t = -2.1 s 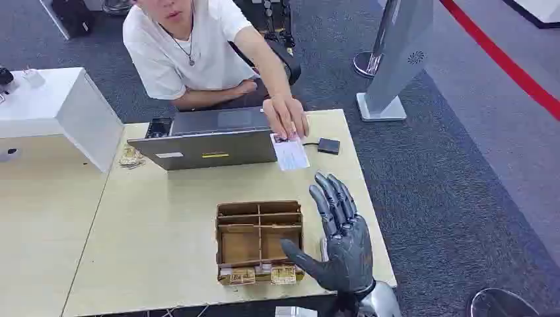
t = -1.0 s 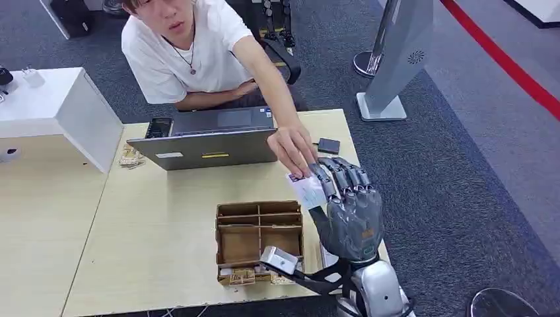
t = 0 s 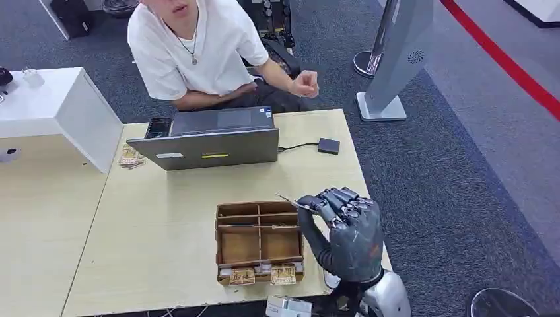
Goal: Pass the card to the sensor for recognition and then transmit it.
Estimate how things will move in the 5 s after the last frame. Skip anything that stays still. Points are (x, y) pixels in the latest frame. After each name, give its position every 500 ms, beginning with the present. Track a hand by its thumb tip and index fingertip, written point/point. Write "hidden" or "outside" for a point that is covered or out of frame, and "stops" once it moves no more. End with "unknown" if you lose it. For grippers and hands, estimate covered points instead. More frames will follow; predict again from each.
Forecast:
white ID card: (296, 204) (328, 212) (341, 229) (345, 241) (344, 245) (344, 249) (345, 252) (348, 253) (351, 253) (351, 252) (357, 245)
robot hand: (303, 207)/(301, 201) (333, 213)/(337, 205) (345, 229)/(353, 226) (348, 240)/(356, 237) (347, 246)/(355, 242) (347, 249)/(356, 245) (348, 251)/(357, 247) (351, 252)/(361, 247) (354, 252)/(362, 246) (354, 251)/(362, 246) (359, 244)/(367, 239)
human hand on the right: (313, 90)/(315, 85) (218, 99)/(223, 102) (202, 108)/(208, 113) (209, 108)/(214, 113) stops

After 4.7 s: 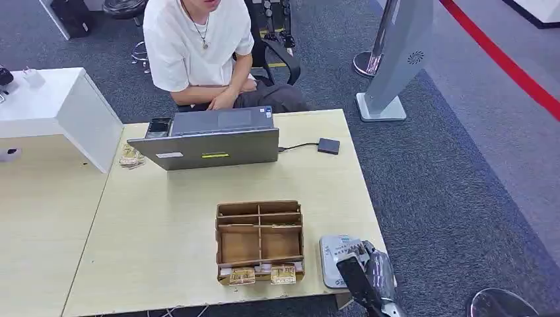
white ID card: (351, 251) (361, 240) (370, 229) (373, 216) (350, 194) (326, 171) (308, 164) (300, 137) (296, 92) (237, 97) hidden
robot hand: (353, 250)/(362, 245) (362, 240)/(370, 234) (371, 229)/(379, 223) (373, 216)/(380, 210) (348, 195)/(353, 187) (323, 174)/(327, 165) (304, 167)/(307, 157) (293, 179)/(298, 152) (285, 198)/(294, 144) (280, 221)/(298, 163) (280, 234)/(293, 176)
human hand on the right: (207, 109)/(213, 113) (207, 106)/(213, 111) (206, 104)/(212, 110) (212, 106)/(220, 112) (244, 129)/(263, 128) (276, 152)/(306, 144) (290, 165)/(314, 158) (293, 141)/(306, 137) (295, 95)/(304, 93) (233, 98)/(237, 103) (216, 101)/(221, 107)

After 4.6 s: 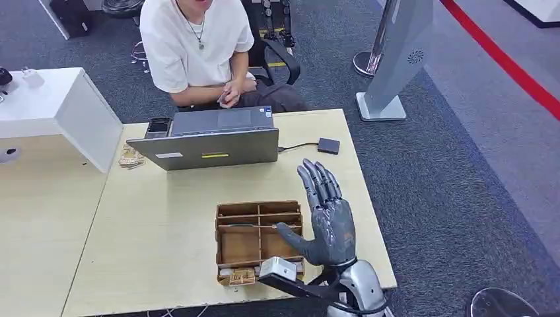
robot hand: (279, 226)/(299, 167) (280, 236)/(292, 179) (280, 246)/(284, 190) (281, 253)/(279, 200) (281, 247)/(280, 207) (282, 241)/(281, 215) (283, 238)/(279, 207) (283, 237)/(280, 208) (285, 234)/(284, 216) (285, 231)/(284, 219) (284, 228)/(284, 217)
human hand on the right: (220, 99)/(224, 105) (215, 102)/(220, 107) (210, 105)/(216, 109) stops

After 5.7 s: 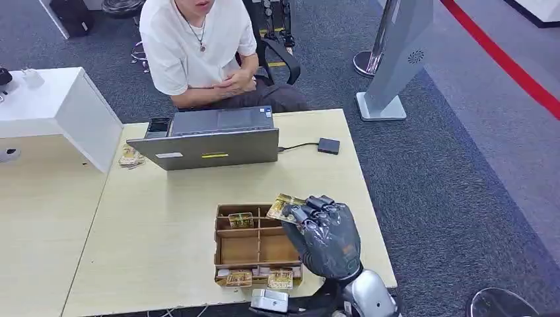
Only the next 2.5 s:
white ID card: hidden (286, 95) (305, 137) (303, 119) (291, 81) hidden
yellow patterned card: (286, 209) (286, 178) (283, 151) (285, 127) (293, 80) hidden
robot hand: (285, 222)/(287, 209) (283, 189)/(283, 178) (283, 159)/(284, 148) (283, 167)/(288, 136) (279, 197)/(301, 135) (311, 228)/(344, 153)
human hand on the right: (219, 85)/(223, 91) (275, 86)/(255, 90) (294, 140)/(270, 131) (291, 122)/(273, 112) (268, 87)/(253, 86) (218, 100)/(222, 106)

